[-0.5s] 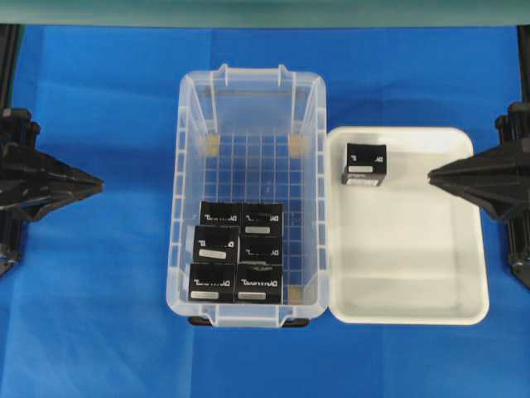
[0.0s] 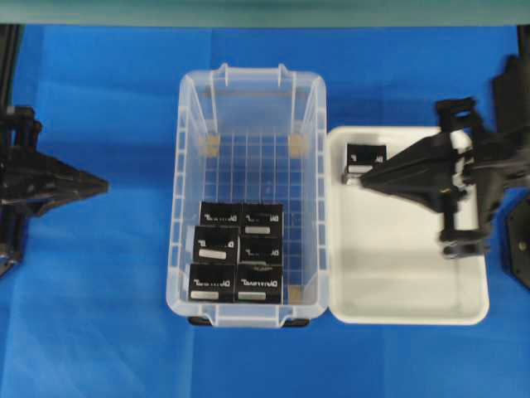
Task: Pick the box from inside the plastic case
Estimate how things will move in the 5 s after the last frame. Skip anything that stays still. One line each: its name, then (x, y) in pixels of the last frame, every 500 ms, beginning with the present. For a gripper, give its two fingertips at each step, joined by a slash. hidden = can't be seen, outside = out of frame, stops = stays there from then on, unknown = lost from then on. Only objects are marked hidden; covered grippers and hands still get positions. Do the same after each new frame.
black Dynamixel box: (215, 245) (215, 245) (215, 245) (215, 245) (215, 252) (214, 259) (214, 266) (216, 261) (225, 201) (299, 113) (379, 141)
robot's left gripper: (90, 175)/(90, 175) (94, 184)/(94, 184) (95, 180)/(95, 180) (95, 179)/(95, 179) (91, 179)/(91, 179) (83, 176)/(83, 176) (82, 175)/(82, 175) (82, 175)/(82, 175) (75, 165)/(75, 165) (66, 158)/(66, 159) (66, 158)/(66, 158)
robot's right gripper: (369, 187)/(369, 187) (288, 204)/(288, 204) (244, 217)/(243, 213) (215, 250)/(213, 189) (211, 273)/(208, 213) (211, 271)/(210, 213) (216, 259)/(216, 203) (217, 247)/(216, 213) (221, 217)/(221, 180) (304, 125)/(306, 82) (424, 144)/(428, 105)

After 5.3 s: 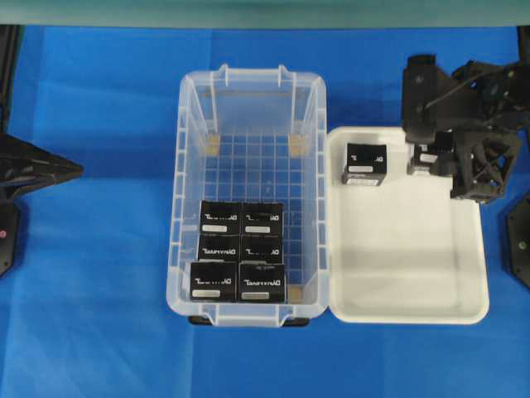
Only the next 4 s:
black Dynamixel box: (429, 158) (412, 163) (404, 167) stops
robot's right gripper: (433, 175)/(432, 139) (411, 190)/(409, 158) (400, 185)/(400, 154) (398, 184)/(398, 154) (392, 189)/(393, 140) (409, 162)/(416, 105) (476, 146)/(493, 81) (482, 166)/(492, 99) (480, 188)/(481, 122)

